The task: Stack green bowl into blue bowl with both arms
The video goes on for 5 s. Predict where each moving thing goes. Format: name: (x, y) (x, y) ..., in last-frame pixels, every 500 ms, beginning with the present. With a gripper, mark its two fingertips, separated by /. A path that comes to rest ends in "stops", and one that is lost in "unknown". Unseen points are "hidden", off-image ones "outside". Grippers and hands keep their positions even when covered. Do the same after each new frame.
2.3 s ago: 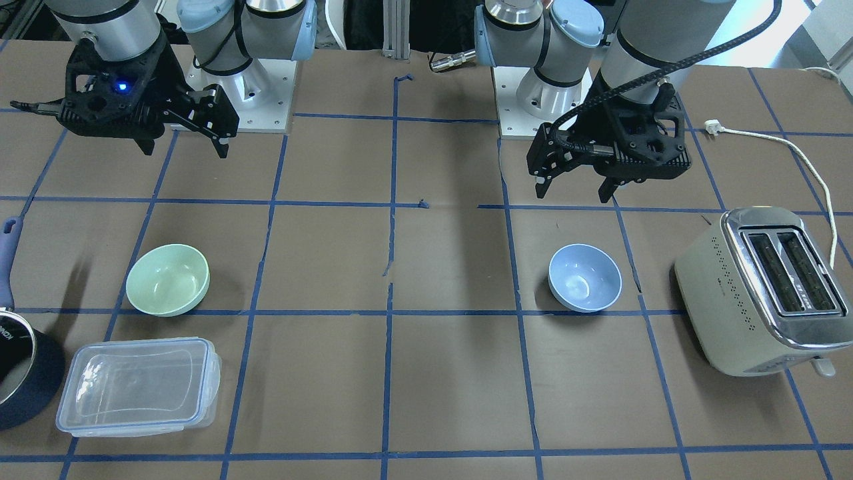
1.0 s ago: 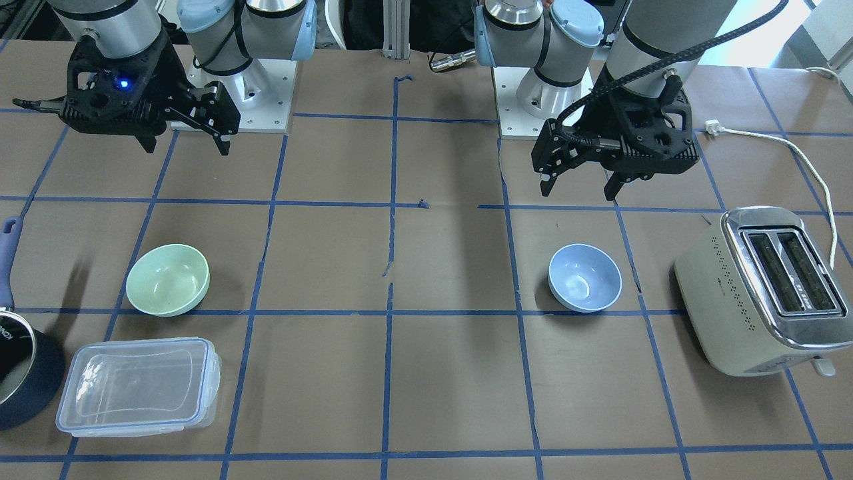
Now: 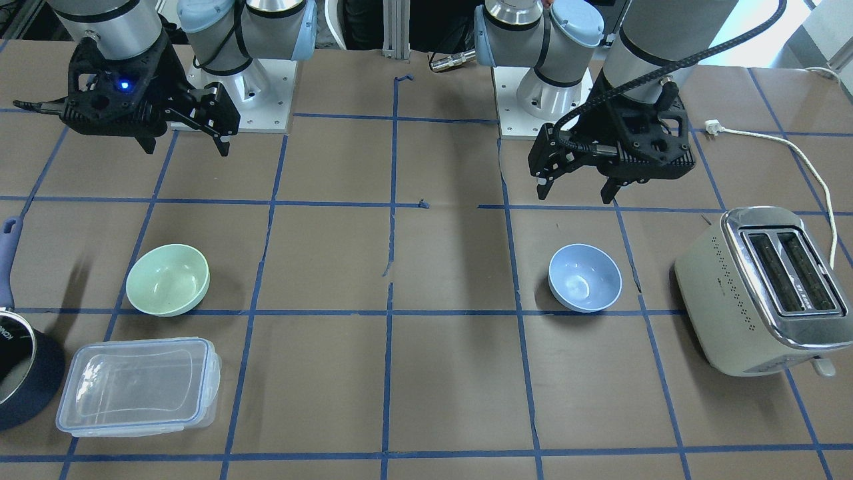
blue bowl: (585, 277) (585, 277) (585, 277) (585, 277) (585, 277) (585, 277) (585, 277) (583, 277) (582, 277) (576, 273) (535, 268)
robot's left gripper: (604, 195)/(545, 193) (603, 194)/(544, 193) (603, 194)/(544, 192) (604, 195)/(546, 193) (629, 223)/(577, 220) (659, 248)/(614, 246) (648, 258)/(606, 256) (637, 269)/(598, 267) (621, 272)/(597, 272) (607, 272)/(604, 272) (594, 267)/(592, 267)
robot's right gripper: (224, 151)/(157, 150) (224, 152)/(157, 150) (222, 156)/(155, 153) (197, 164)/(132, 159) (151, 186)/(89, 174) (120, 230)/(62, 221) (139, 267)/(84, 262) (152, 272)/(101, 268) (156, 273)/(108, 271) (165, 279)/(119, 279) (166, 282)/(133, 283)

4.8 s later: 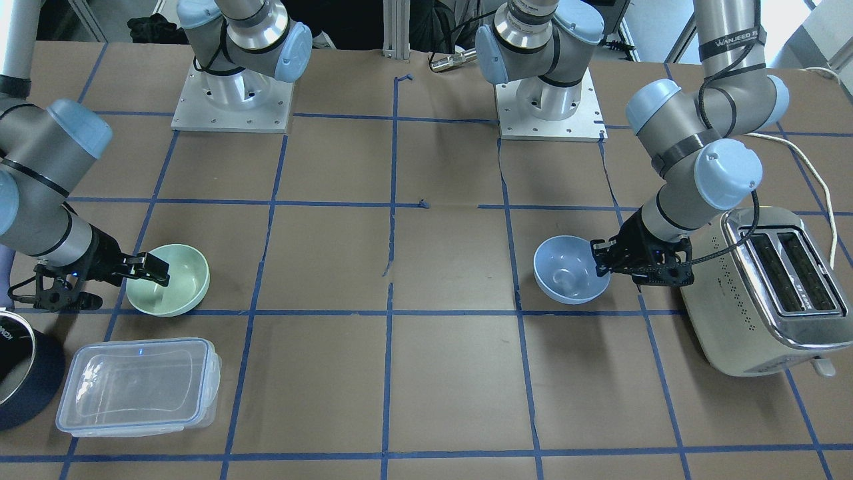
green bowl: (168, 280) (168, 281) (164, 280) (152, 274) (175, 273) (206, 272) (237, 271) (292, 267) (350, 264) (388, 262) (386, 265)
blue bowl: (572, 269) (495, 266) (427, 264) (385, 264) (380, 267) (383, 270) stops
robot's left gripper: (604, 269)/(601, 269) (552, 263)/(550, 263) (453, 255)/(451, 255) (414, 255)/(411, 255) (427, 262)/(420, 264) (447, 266)/(421, 270) (530, 256)/(488, 258) (600, 200)/(554, 200) (634, 186)/(585, 186) (607, 194)/(554, 193) (609, 196)/(555, 194)
robot's right gripper: (168, 281)/(123, 281) (158, 283)/(145, 284) (140, 283)/(137, 283) (126, 277)/(123, 277) (112, 270)/(109, 270) (137, 270)/(134, 270) (202, 271)/(199, 271) (276, 259)/(273, 258) (340, 260)/(337, 260) (354, 260)/(351, 260) (355, 257)/(348, 257)

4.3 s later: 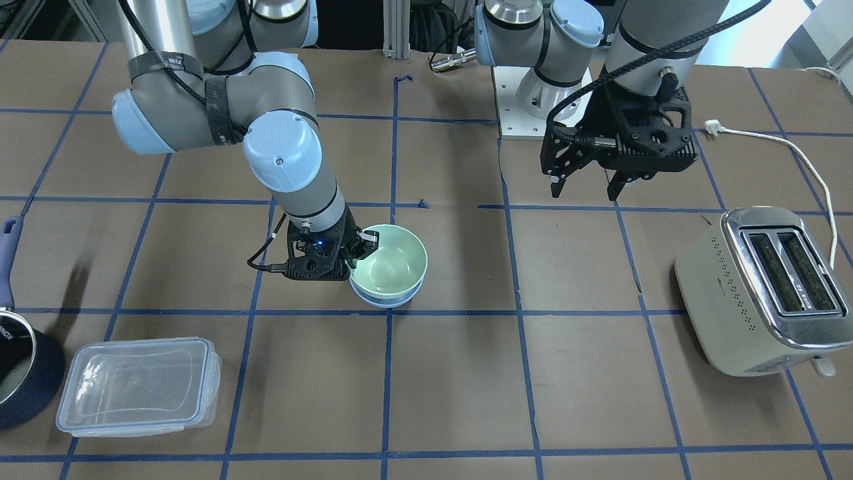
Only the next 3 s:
robot's right gripper: (353, 261)/(350, 261) (354, 258)/(350, 258) (363, 261)/(331, 260) (311, 271)/(253, 269) (232, 226)/(169, 222) (217, 181)/(152, 176) (214, 157)/(147, 152)

